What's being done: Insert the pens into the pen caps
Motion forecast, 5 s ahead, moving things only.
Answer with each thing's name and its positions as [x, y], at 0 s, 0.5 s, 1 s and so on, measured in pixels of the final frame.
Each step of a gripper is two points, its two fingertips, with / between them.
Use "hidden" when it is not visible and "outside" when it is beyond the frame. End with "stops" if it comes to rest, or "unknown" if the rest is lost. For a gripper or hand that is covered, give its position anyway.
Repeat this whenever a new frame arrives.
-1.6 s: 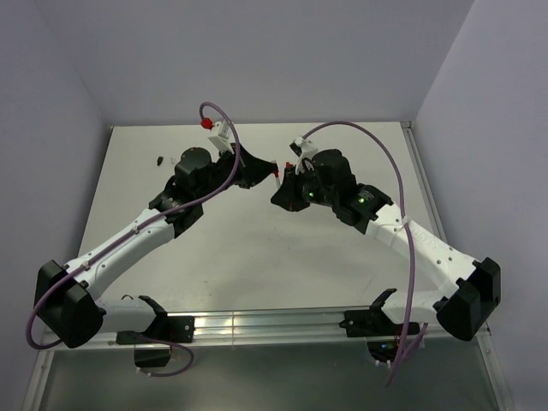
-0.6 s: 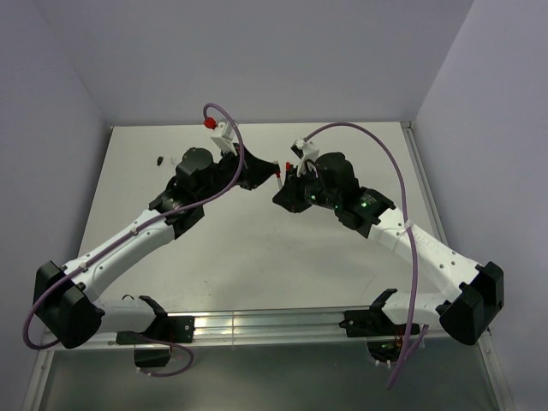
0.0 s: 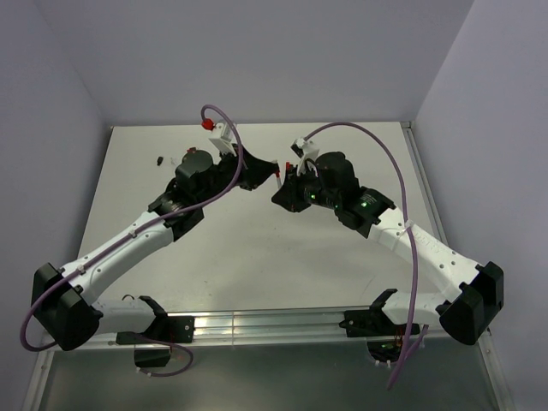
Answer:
white pen with red cap: [278, 180] [276, 177] [273, 175] [272, 166] [282, 132] [285, 126] [273, 157] [256, 171] [250, 175] stops
robot's left gripper: [278, 171]/[278, 171] [279, 170]/[279, 170] [279, 173]/[279, 173] [269, 161]/[270, 161] [272, 234]/[274, 235] [242, 219]/[251, 220] [207, 161]/[228, 161] [213, 139]/[235, 146] [231, 143]/[251, 151] [238, 146]/[254, 153] [243, 150]/[256, 156]
robot's right gripper: [274, 195]/[275, 194] [274, 195]/[275, 194] [274, 199]/[275, 199] [262, 187]/[263, 186] [268, 123]/[269, 122] [267, 126]/[269, 125] [256, 173]/[257, 172] [241, 188]/[242, 187] [236, 193]/[237, 192] stops

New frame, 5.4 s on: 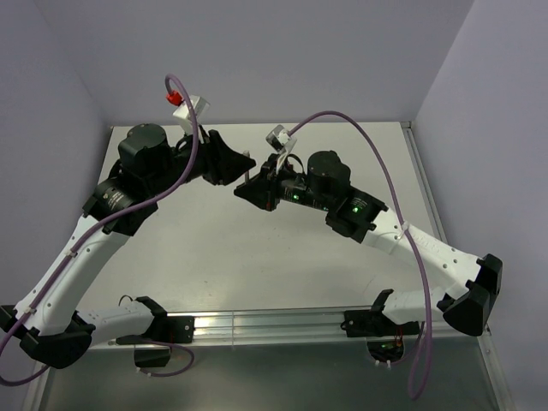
white pen with red cap: [247, 174] [247, 174] [248, 174] [251, 163] [253, 152] [254, 146] [254, 141] [249, 152] [244, 159] stops
robot's left gripper: [244, 156]/[254, 160] [246, 158]/[250, 160] [250, 158]/[253, 160] [252, 150]/[256, 151] [255, 151]/[258, 152] [246, 152]/[255, 154] [238, 168]/[255, 174] [221, 140]/[242, 145] [226, 135]/[249, 139] [235, 134]/[245, 136] [236, 137]/[249, 140]
robot's right gripper: [234, 191]/[236, 190] [234, 192]/[236, 191] [238, 190]/[239, 189] [243, 179]/[244, 178] [243, 169]/[245, 168] [242, 170]/[243, 169] [242, 153]/[243, 152] [237, 169]/[238, 168] [232, 175]/[233, 174] [232, 177]/[233, 176] [232, 172]/[234, 171]

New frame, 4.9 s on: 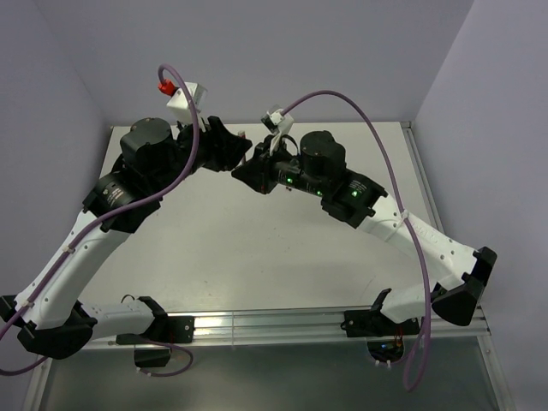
white pen with red cap: [244, 156] [242, 157] [243, 154] [246, 145] [248, 145] [249, 145] [250, 149] [251, 148] [249, 144] [252, 146] [264, 160]
robot's left gripper: [235, 137]/[250, 140] [236, 137]/[245, 139] [241, 139]/[244, 140] [244, 131]/[246, 131] [247, 131]/[249, 132] [250, 132]/[252, 133] [246, 131]/[249, 131] [247, 135]/[250, 135] [239, 132]/[242, 132] [261, 131]/[264, 131] [268, 152]/[270, 152]
robot's right gripper: [232, 173]/[233, 171] [232, 174]/[233, 173] [234, 173]/[235, 172] [240, 161]/[241, 160] [242, 162]/[243, 160] [244, 162]/[245, 160] [241, 164]/[242, 163] [243, 163]/[246, 160] [253, 175]/[261, 168] [298, 181]/[310, 174] [324, 190]/[337, 185]

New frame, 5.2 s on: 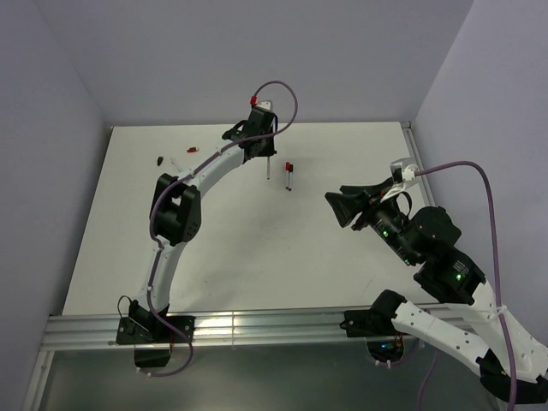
white pen with red cap: [269, 164] [275, 171] [280, 176] stops
robot's left gripper: [268, 151]/[271, 151] [275, 158]/[277, 158] [278, 162]/[282, 162] [270, 161]/[280, 160] [176, 127]/[185, 120] [164, 166]/[169, 161] [168, 170]/[173, 166] [171, 172]/[176, 168] stops
robot's right gripper: [325, 192]/[339, 186] [324, 196]/[338, 190] [324, 196]/[338, 191] [321, 197]/[341, 189] [303, 191]/[326, 183] [300, 191]/[318, 184] stops

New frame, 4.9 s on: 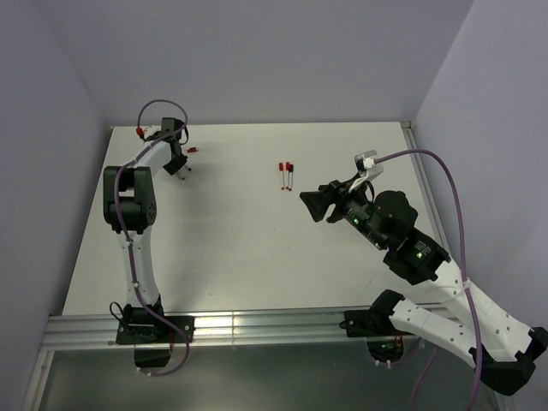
uncapped white pen with red end: [177, 170] [177, 169] [177, 169] [178, 170] [186, 175] [210, 166] [229, 166] [243, 168] [251, 166] [255, 166] [262, 164]
robot's left gripper: [173, 172]/[177, 168] [173, 171]/[177, 168] [172, 171]/[176, 168] [174, 170]/[174, 170] [184, 165]/[184, 165] [208, 159]/[208, 159] [226, 158]/[226, 158] [244, 161]/[244, 161] [248, 156]/[248, 156] [253, 158]/[253, 158] [256, 160]/[256, 160]
robot's right gripper: [302, 192]/[319, 186] [302, 192]/[319, 186] [302, 193]/[319, 187] [302, 196]/[318, 190] [277, 205]/[289, 197] [249, 197]/[258, 188] [237, 183]/[246, 175] [237, 178]/[244, 172] [239, 177]/[244, 172] [241, 175]/[243, 173] [244, 176]/[244, 175]

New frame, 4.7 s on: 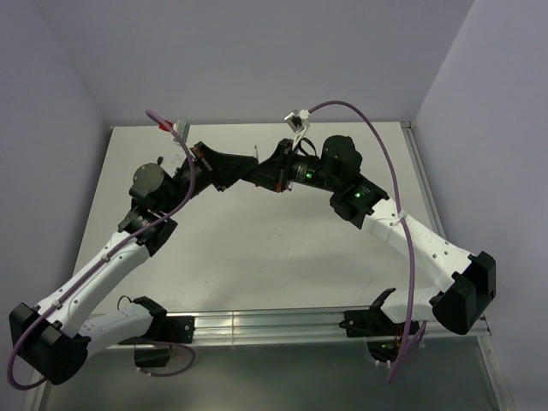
uncapped white pen with red end: [257, 166] [267, 162] [277, 169] [283, 176] [284, 178] [281, 181] stops
robot's left gripper: [255, 158]/[255, 158] [245, 159]/[250, 161] [211, 123]/[217, 120] [189, 107]/[194, 102] [164, 117]/[179, 112] [186, 128]/[203, 130] [185, 135]/[201, 137] [188, 141]/[203, 144] [186, 146]/[202, 148] [187, 148]/[201, 150] [191, 148]/[199, 149]
robot's right gripper: [243, 174]/[243, 174] [249, 173]/[250, 172] [264, 178]/[264, 178] [272, 183]/[273, 183] [273, 186]/[273, 186] [268, 189]/[269, 189] stops

